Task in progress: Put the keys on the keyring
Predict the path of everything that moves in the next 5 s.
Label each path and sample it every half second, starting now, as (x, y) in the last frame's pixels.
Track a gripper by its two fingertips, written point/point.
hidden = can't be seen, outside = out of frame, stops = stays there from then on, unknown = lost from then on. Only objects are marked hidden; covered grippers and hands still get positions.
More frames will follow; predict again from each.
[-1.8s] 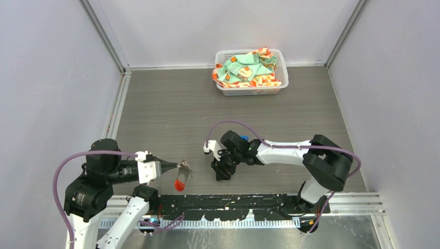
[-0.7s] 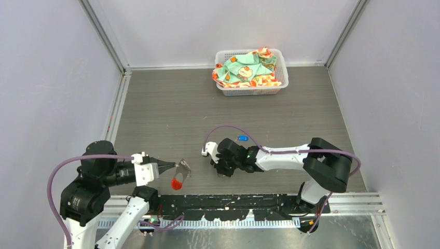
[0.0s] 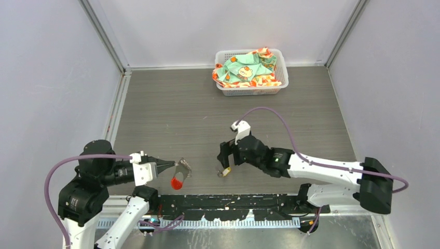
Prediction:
metal keyring holder with red handle: (181, 174) (180, 176) (179, 177) (177, 179) (178, 178) (179, 178) (180, 181) (186, 187) (191, 182) (195, 176) (196, 173)
key with yellow tag: (224, 172) hidden hidden hidden hidden hidden hidden (222, 176) hidden hidden (207, 161)
robot's left gripper: (175, 162)/(175, 162) (175, 165)/(175, 165) (174, 165)/(174, 166) (173, 167)/(173, 167) (172, 166)/(173, 167) (172, 167)/(172, 167) (173, 168)/(173, 168) (181, 176)/(181, 176) (187, 171)/(187, 172) (190, 168)/(190, 168) (193, 162)/(192, 162)
robot's right gripper: (218, 159)/(235, 150) (228, 164)/(239, 162) (217, 173)/(232, 167) (220, 177)/(229, 173) (222, 176)/(226, 174) (224, 175)/(226, 174) (224, 172)/(224, 172) (218, 168)/(218, 168) (205, 164)/(205, 164) (204, 150)/(204, 150) (205, 157)/(205, 157)

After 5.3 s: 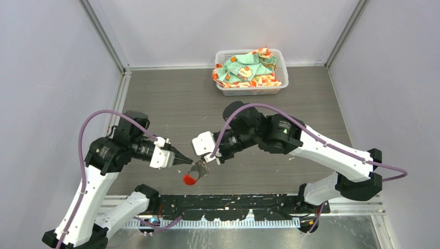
robot's left gripper: (193, 162)/(193, 162) (193, 162)/(193, 162) (193, 161)/(193, 162) (192, 161)/(192, 162) (192, 161)/(192, 161) (192, 160)/(192, 160) (193, 158)/(193, 158) (195, 157)/(195, 157) (197, 155)/(197, 155) (197, 154)/(197, 154) (197, 158)/(197, 158)

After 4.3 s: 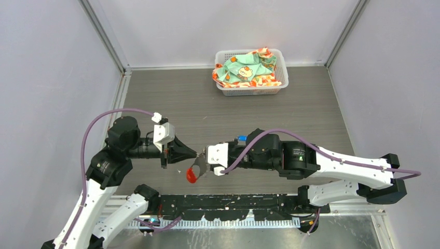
robot's right gripper: (204, 151)/(204, 151) (205, 152)/(205, 152) (201, 156)/(201, 156) (201, 157)/(201, 157) (201, 158)/(201, 158) (203, 159)/(203, 159) (202, 157)/(202, 157) (204, 156)/(204, 156) (206, 153)/(206, 153) (207, 157)/(207, 151) (210, 151)/(211, 140)

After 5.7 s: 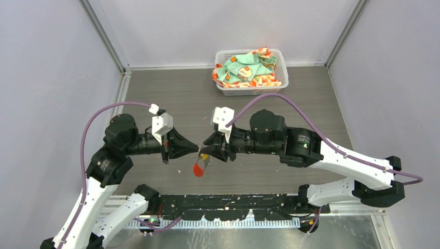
robot's right gripper: (201, 150)/(203, 143) (201, 147)/(202, 144) (200, 146)/(200, 146) (202, 148)/(202, 148) (203, 152)/(203, 152) (201, 153)/(201, 153) (201, 153)/(201, 153) (201, 153)/(201, 153) (203, 149)/(203, 148) (210, 144)/(212, 134) (209, 142)/(210, 134)

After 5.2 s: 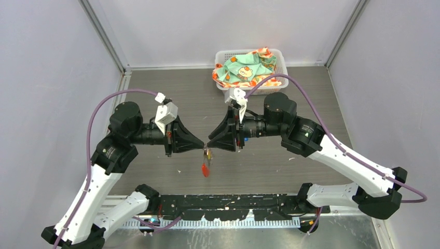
metal keyring holder with red handle: (206, 162) (198, 193) (196, 194) (196, 187) (199, 166) (214, 157) (219, 155) (219, 155) (219, 155) (218, 155) (207, 154)
key with yellow tag: (209, 154) (176, 197) (181, 194) (181, 187) (186, 166) (200, 151) hidden hidden hidden hidden (202, 145)
robot's left gripper: (204, 144)/(204, 145) (202, 147)/(202, 147) (185, 141)/(186, 148) (175, 133)/(179, 140) (175, 128)/(179, 136) (177, 129)/(181, 137) (177, 127)/(182, 135) (178, 126)/(182, 134) (178, 127)/(182, 135) (178, 127)/(182, 135) (179, 132)/(182, 140)
robot's right gripper: (208, 144)/(208, 137) (208, 149)/(210, 143) (206, 177)/(210, 165) (203, 189)/(206, 176) (218, 155)/(224, 148) (213, 149)/(221, 139) (203, 151)/(208, 144) (205, 154)/(211, 147) (206, 154)/(211, 148) (207, 151)/(207, 150) (203, 148)/(203, 148)

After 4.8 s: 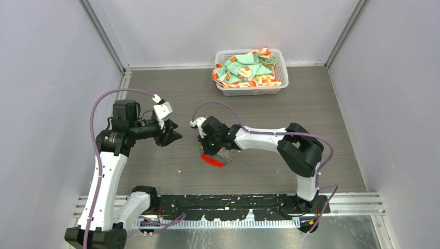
metal keyring holder with red handle: (217, 155) (196, 152) (196, 149) (203, 147) (201, 148) (201, 148) (203, 144) (204, 144) (200, 150) (200, 154) (202, 156)
key with yellow tag: (202, 147) (202, 143) (200, 137) (200, 132) (201, 131) (201, 131) (200, 132) (203, 133) (206, 135) (206, 141) (205, 148)
robot's left gripper: (178, 127)/(182, 135) (181, 140)/(183, 149) (188, 146)/(189, 155) (194, 136)/(196, 147) (199, 131)/(202, 144) (198, 131)/(200, 137) (199, 131)/(199, 133) (198, 132)/(198, 132) (198, 134)/(198, 134) (199, 135)/(199, 135) (201, 143)/(201, 144)
robot's right gripper: (206, 153)/(206, 153) (205, 146)/(205, 146) (203, 142)/(203, 142) (204, 138)/(204, 138) (204, 137)/(204, 137) (204, 138)/(204, 138) (203, 139)/(203, 139) (204, 139)/(204, 139) (211, 139)/(211, 139) (220, 144)/(223, 139) (214, 143)/(218, 130)

